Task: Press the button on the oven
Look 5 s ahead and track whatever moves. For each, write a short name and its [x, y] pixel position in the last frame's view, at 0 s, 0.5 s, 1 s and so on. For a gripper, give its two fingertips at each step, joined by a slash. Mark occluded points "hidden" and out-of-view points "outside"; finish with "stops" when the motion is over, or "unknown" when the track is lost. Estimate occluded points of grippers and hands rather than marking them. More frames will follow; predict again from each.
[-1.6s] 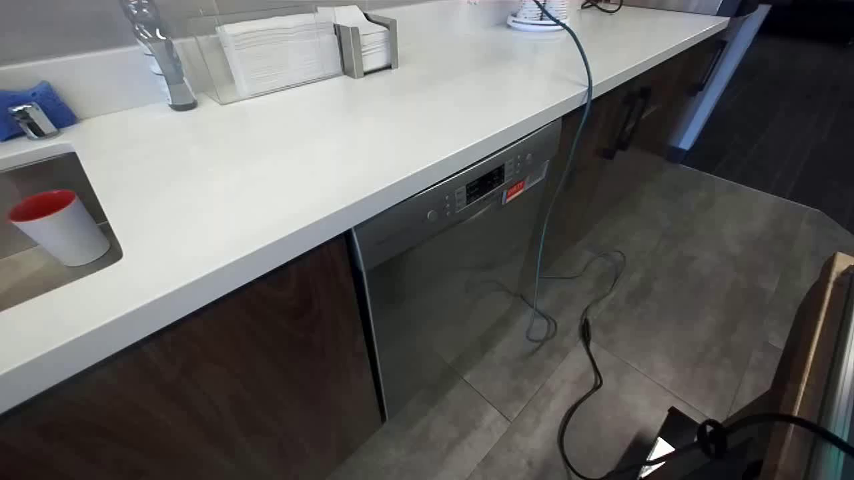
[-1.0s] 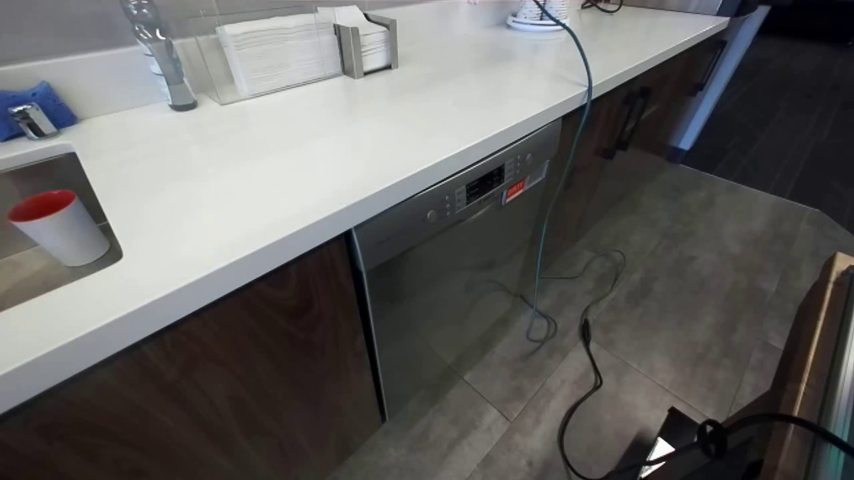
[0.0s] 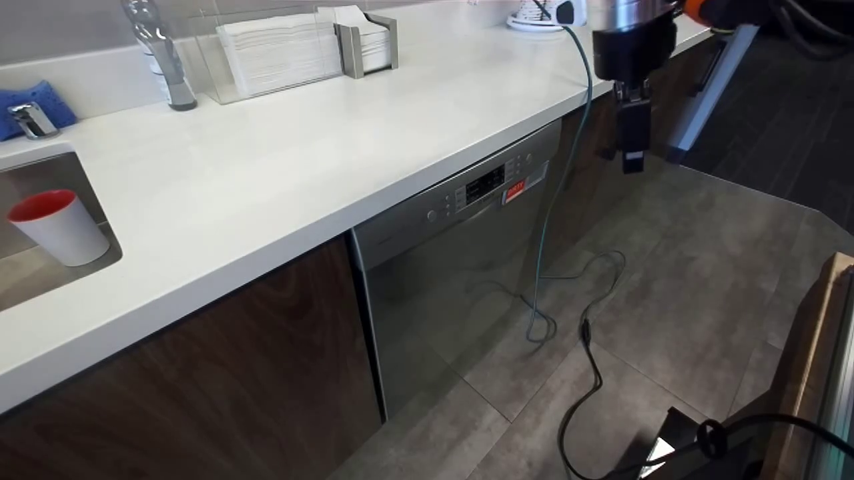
gripper: [627, 134]/[631, 168] [598, 129]/[607, 164] [591, 140]/[605, 170] [574, 159]/[600, 186] [562, 167]/[592, 195] [560, 171]/[591, 199] [549, 171]/[580, 201] [536, 175]/[554, 196] [541, 178]/[543, 181] [539, 174]/[539, 174] [534, 173]/[534, 174]

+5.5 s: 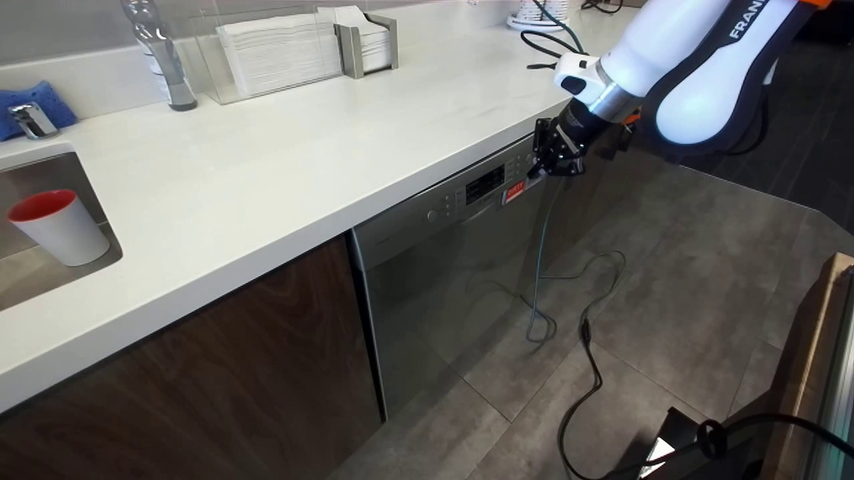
gripper: [530, 176]/[530, 176] [533, 179]/[534, 179] [527, 177]/[527, 177] [529, 174]/[529, 174] [524, 175]/[524, 175] [519, 176]/[519, 177] [513, 174]/[513, 174] stops

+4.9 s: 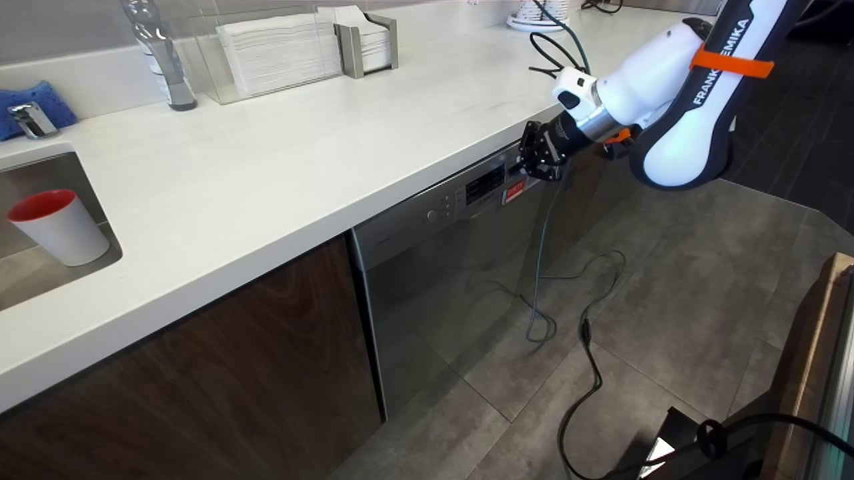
gripper: [511, 173]/[511, 173] [510, 173]/[510, 174] [510, 173]/[510, 174] [510, 173]/[510, 174] [510, 173]/[510, 174] [510, 173]/[511, 174] [514, 169]/[514, 170] [521, 161]/[525, 173] [532, 158]/[546, 189] [531, 150]/[545, 186] [538, 141]/[547, 176]

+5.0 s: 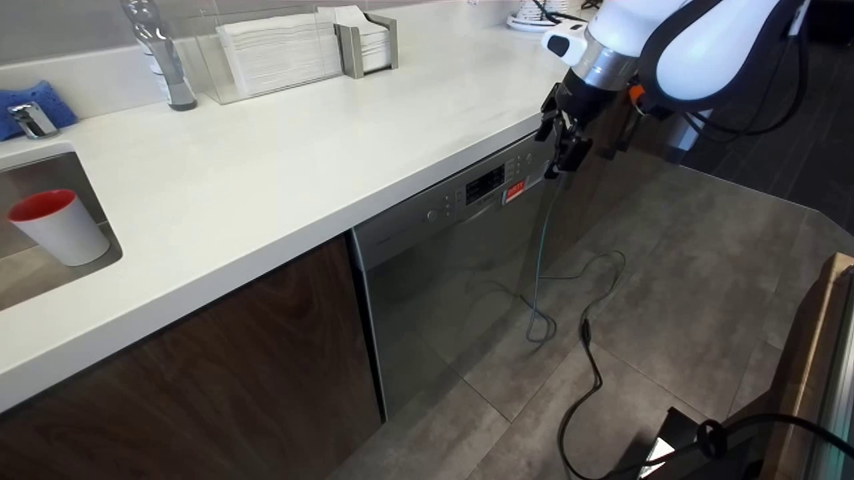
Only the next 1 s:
gripper: [538, 141]/[547, 176] [546, 126]/[548, 160] [548, 118]/[548, 154]

